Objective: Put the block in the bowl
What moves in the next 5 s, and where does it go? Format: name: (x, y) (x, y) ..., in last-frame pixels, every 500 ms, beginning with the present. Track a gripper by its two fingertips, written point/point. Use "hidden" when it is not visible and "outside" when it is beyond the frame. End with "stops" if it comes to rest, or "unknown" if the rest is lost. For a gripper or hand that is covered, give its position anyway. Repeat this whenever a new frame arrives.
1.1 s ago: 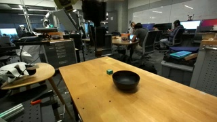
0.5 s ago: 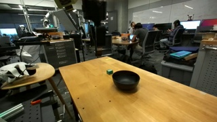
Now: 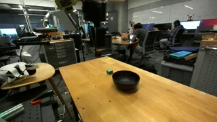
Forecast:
green block: (110, 72) (110, 72) (110, 72) (110, 72) (110, 72) (110, 72) (110, 72) (111, 72) (115, 68) (123, 63) (130, 67)
gripper: (98, 57)/(93, 48) (103, 59)/(97, 51) (108, 61)/(102, 55) (112, 63)/(106, 58) (113, 62)/(107, 58) (112, 68)/(105, 65) (113, 75)/(106, 71) (113, 74)/(109, 72) (117, 70)/(113, 69) (126, 64)/(122, 63) (136, 69)/(131, 67)

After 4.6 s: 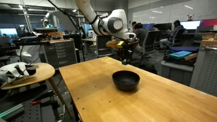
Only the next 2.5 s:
green block: (125, 62) (132, 69) (131, 74) (129, 79) (128, 84) (128, 84)
gripper: (128, 64)/(124, 63) (136, 70)/(131, 69) (132, 77)/(128, 75) (129, 82)/(124, 79) (134, 80)/(125, 75) (136, 73)/(127, 69)

